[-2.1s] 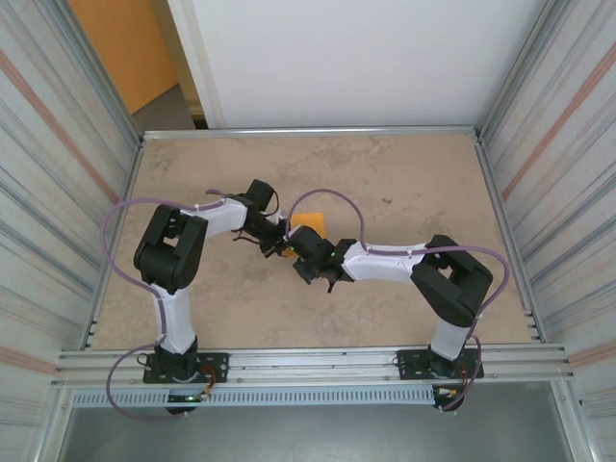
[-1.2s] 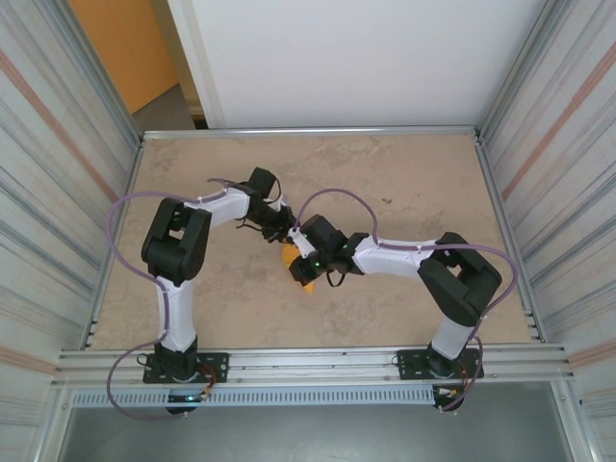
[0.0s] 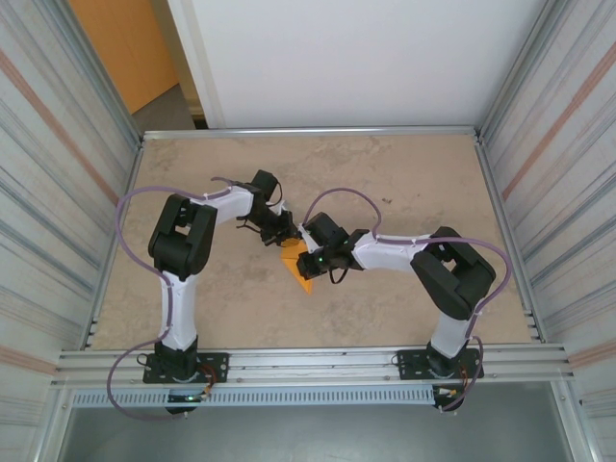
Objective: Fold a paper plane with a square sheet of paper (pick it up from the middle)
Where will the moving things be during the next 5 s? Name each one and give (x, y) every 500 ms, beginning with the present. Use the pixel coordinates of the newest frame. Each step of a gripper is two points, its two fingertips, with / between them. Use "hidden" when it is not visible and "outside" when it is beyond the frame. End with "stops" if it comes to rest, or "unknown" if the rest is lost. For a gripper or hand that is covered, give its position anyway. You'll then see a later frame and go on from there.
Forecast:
robot's left gripper: (297, 243)/(298, 242) (298, 243)/(299, 242) (298, 243)/(299, 242) (298, 243)/(299, 242) (298, 242)/(299, 242) (275, 232)/(277, 230) (286, 258)/(287, 257) (294, 242)/(295, 241) (292, 246)/(294, 246) stops

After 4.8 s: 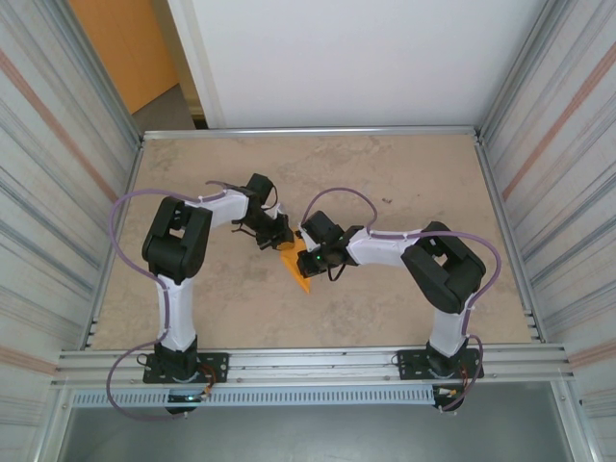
robot's left gripper: (292, 247)/(294, 246) (293, 246)/(294, 246) (288, 243)/(291, 242) (294, 260)/(295, 259) (292, 263)/(293, 263) stops
robot's right gripper: (301, 267)/(302, 267) (302, 268)/(302, 267) (302, 269)/(303, 269) (301, 269)/(302, 269) (301, 269)/(302, 269) (301, 269)/(302, 269) (302, 259)/(312, 258) (300, 268)/(301, 268) (298, 277)/(298, 276) (297, 276)/(297, 276) (302, 281)/(302, 281)

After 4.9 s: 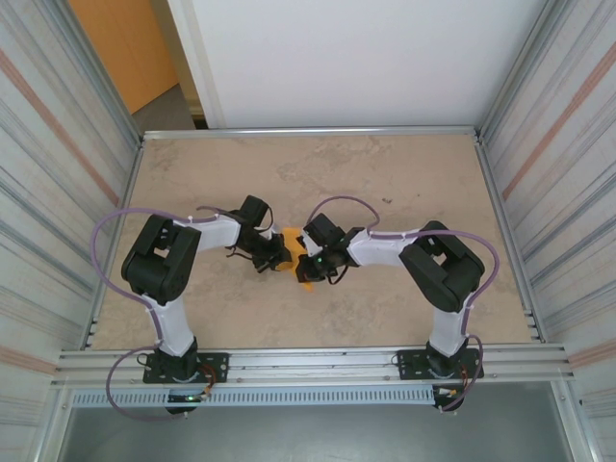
robot's left gripper: (291, 266)/(291, 266) (291, 266)/(291, 266) (291, 266)/(291, 265) (290, 264)/(291, 264) (298, 267)/(299, 267) (296, 271)/(296, 271) (277, 254)/(277, 254) (277, 239)/(278, 239) (293, 259)/(294, 259) stops
robot's right gripper: (299, 278)/(299, 278) (318, 296)/(318, 296) (300, 272)/(301, 272) (304, 283)/(304, 283) (304, 283)/(304, 283) (304, 284)/(305, 284) (304, 281)/(304, 281) (307, 281)/(307, 281) (311, 279)/(312, 279) (302, 270)/(302, 270) (303, 276)/(304, 276)

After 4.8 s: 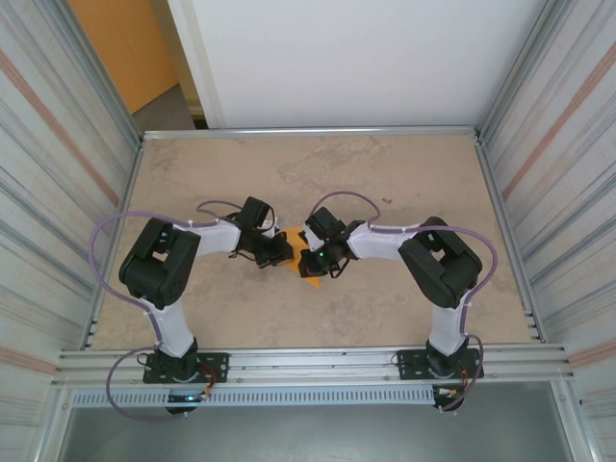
robot's left gripper: (293, 259)/(293, 259) (293, 260)/(293, 259) (291, 253)/(296, 251) (275, 254)/(284, 245) (280, 257)/(287, 251) (284, 254)/(290, 250) (290, 253)/(293, 250) (290, 253)/(292, 251) (292, 247)/(292, 247) stops
robot's right gripper: (302, 274)/(302, 274) (314, 286)/(315, 286) (316, 274)/(321, 274) (303, 260)/(311, 261) (306, 260)/(313, 261) (306, 260)/(313, 261) (305, 259)/(314, 260) (306, 257)/(316, 259) (305, 255)/(318, 251) (303, 262)/(314, 256) (302, 260)/(310, 255)

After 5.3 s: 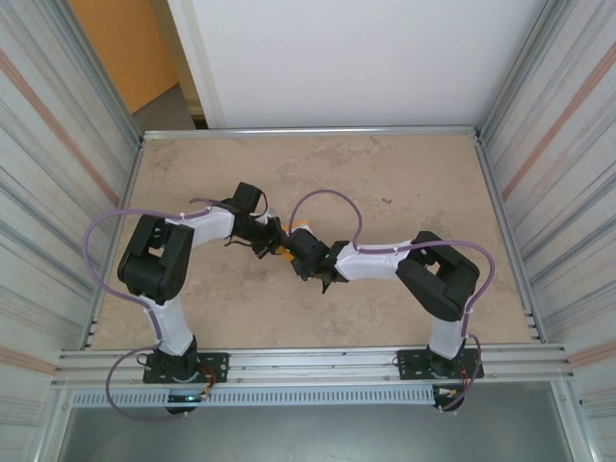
robot's left gripper: (292, 247)/(292, 247) (277, 239)/(283, 232) (278, 246)/(285, 238) (290, 252)/(298, 245) (294, 254)/(304, 248) (293, 255)/(306, 248) (292, 255)/(306, 248) (292, 255)/(307, 249) (292, 255)/(307, 248) (289, 250)/(304, 242) (299, 243)/(305, 238)

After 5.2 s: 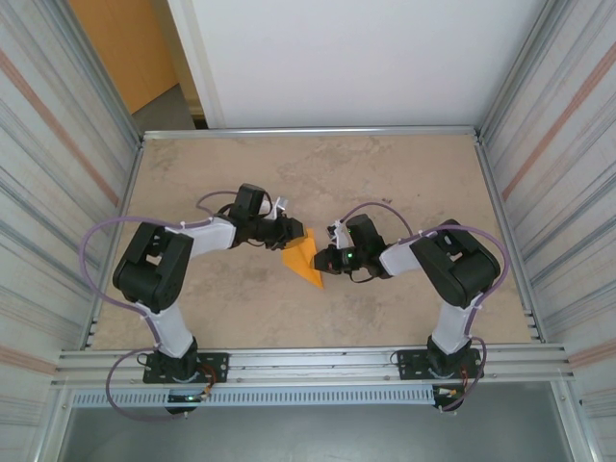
robot's left gripper: (304, 239)/(307, 236) (309, 244)/(312, 242) (310, 245)/(312, 243) (310, 246)/(311, 245) (309, 246)/(311, 245) (309, 247)/(311, 245) stops
robot's right gripper: (310, 264)/(311, 264) (312, 264)/(312, 264) (311, 263)/(315, 265) (317, 262)/(326, 265) (314, 267)/(325, 268) (319, 270)/(325, 270) stops

